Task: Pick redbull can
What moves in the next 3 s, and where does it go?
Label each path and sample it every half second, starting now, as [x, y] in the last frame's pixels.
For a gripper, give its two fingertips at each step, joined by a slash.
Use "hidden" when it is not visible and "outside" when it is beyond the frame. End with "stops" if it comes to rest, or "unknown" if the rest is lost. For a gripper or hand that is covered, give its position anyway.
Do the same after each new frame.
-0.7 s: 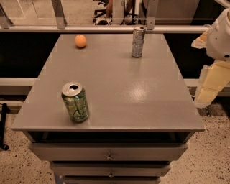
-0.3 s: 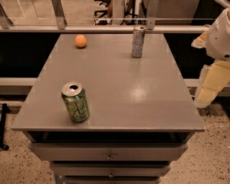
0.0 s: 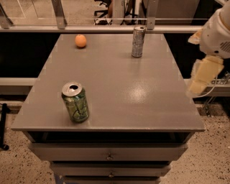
robot gripper: [191, 95]/[189, 40] [168, 76]/[177, 34] [151, 64]/[166, 30] [140, 56]/[157, 28] [134, 51]/[149, 29] [131, 47]/[142, 32] [128, 43]/[134, 34]

